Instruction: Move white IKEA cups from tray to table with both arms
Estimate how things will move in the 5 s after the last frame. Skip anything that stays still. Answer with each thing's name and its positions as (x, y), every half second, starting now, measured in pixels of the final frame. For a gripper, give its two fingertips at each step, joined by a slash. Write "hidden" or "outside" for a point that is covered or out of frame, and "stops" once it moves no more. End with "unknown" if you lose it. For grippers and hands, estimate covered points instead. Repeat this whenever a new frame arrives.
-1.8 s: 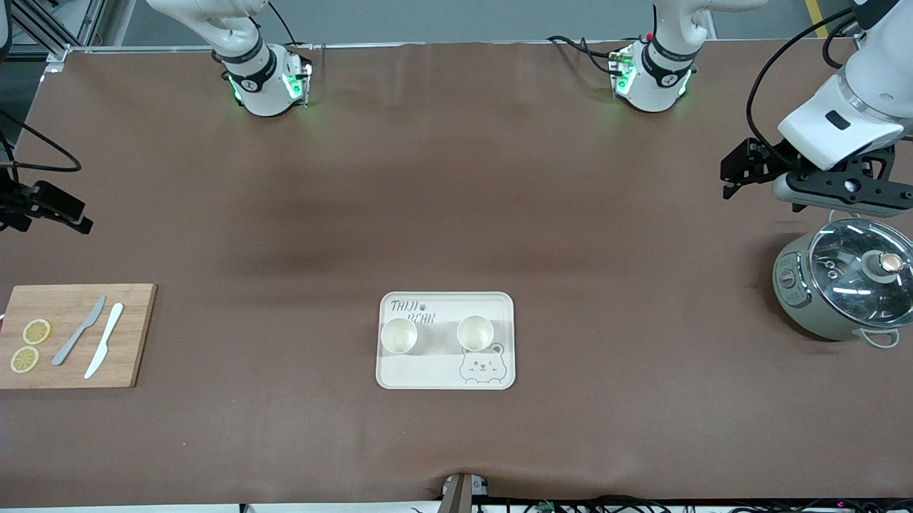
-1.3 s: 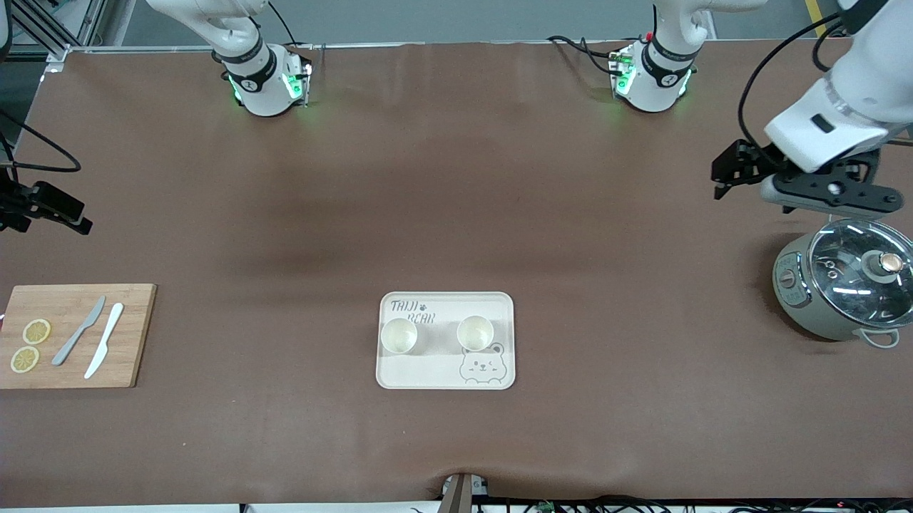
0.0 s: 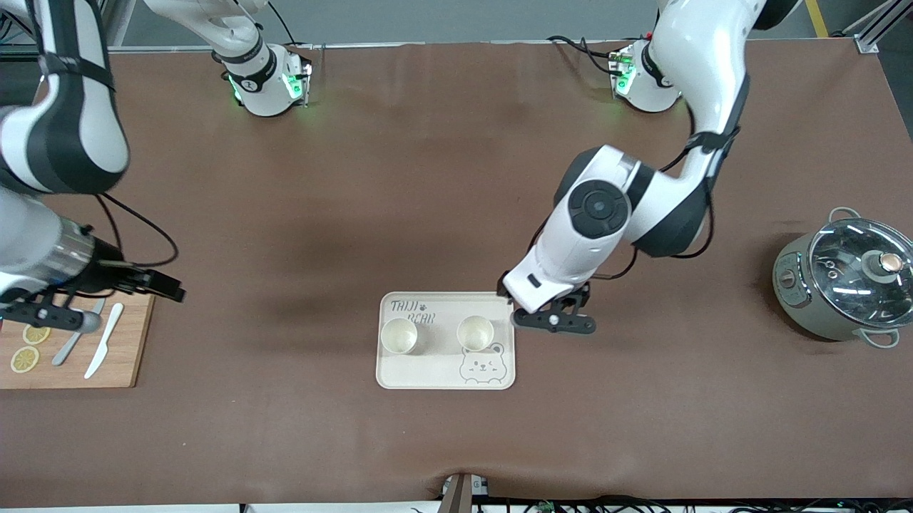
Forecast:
white cup: (399, 336) (399, 336) (399, 336) (399, 336) (399, 336) (399, 336) (399, 336) (396, 338) (384, 347) (330, 368) (275, 377)
white cup: (475, 333) (475, 333) (475, 333) (475, 333) (474, 333) (472, 332) (472, 331) (477, 333) (485, 339) (501, 336) (529, 313)
robot's left gripper: (509, 301)/(555, 307) (479, 325)/(521, 331) (477, 339)/(518, 345) (476, 341)/(515, 347) (475, 338)/(514, 344) (475, 338)/(499, 338) (481, 338)/(483, 338) (490, 340)/(491, 340) (497, 345)/(498, 345) (514, 342)/(516, 342) (540, 318)/(542, 318)
robot's right gripper: (136, 289)/(180, 296) (207, 321)/(247, 331) (273, 338)/(311, 349) (324, 342)/(361, 353) (353, 338)/(390, 346) (365, 333)/(401, 340) (372, 336)/(397, 339) (382, 340)/(383, 340) (377, 346)/(378, 346) (325, 369)/(326, 369) (235, 388)/(237, 389)

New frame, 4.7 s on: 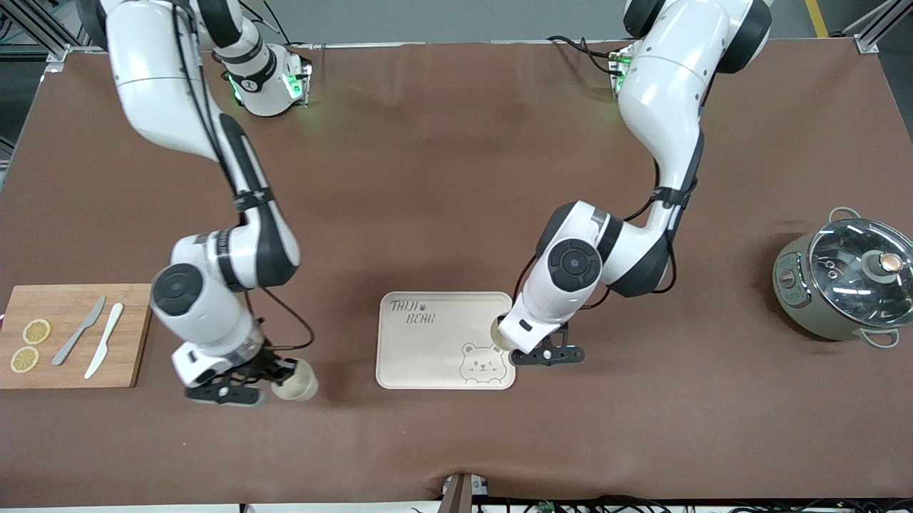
white cup: (295, 379) (256, 375) (218, 370) (187, 365) (195, 362) stops
white cup: (509, 332) (547, 296) (585, 260) (620, 230) (639, 229) stops
robot's left gripper: (522, 335)/(523, 335) (572, 297)/(574, 297) (617, 244)/(619, 244) (631, 236)/(633, 237) (650, 238)/(652, 238) (650, 238)/(651, 238) (647, 236)/(649, 236) (646, 236)/(648, 236) (645, 235)/(646, 236) (636, 237)/(652, 240) (634, 227)/(671, 235)
robot's right gripper: (278, 382)/(279, 382) (207, 390)/(208, 390) (158, 384)/(160, 384) (172, 369)/(173, 369) (177, 365)/(183, 364) (157, 372)/(193, 367) (119, 370)/(164, 362) (85, 333)/(132, 329) (48, 278)/(98, 280) (25, 227)/(82, 231) (46, 210)/(99, 213)

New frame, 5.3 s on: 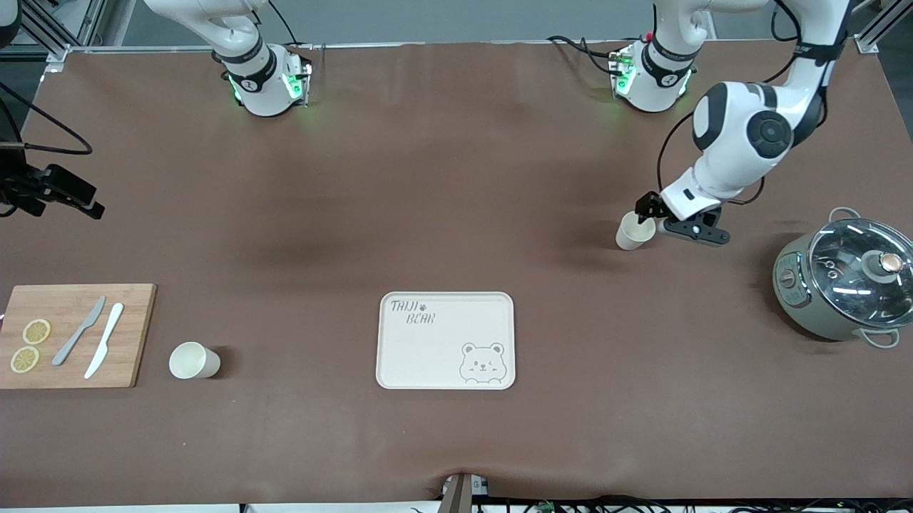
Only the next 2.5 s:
robot's left gripper: (640, 222)/(678, 231) (671, 225)/(718, 232) (714, 225)/(771, 231) (726, 209)/(787, 216) (715, 216)/(774, 223) (714, 218)/(773, 225)

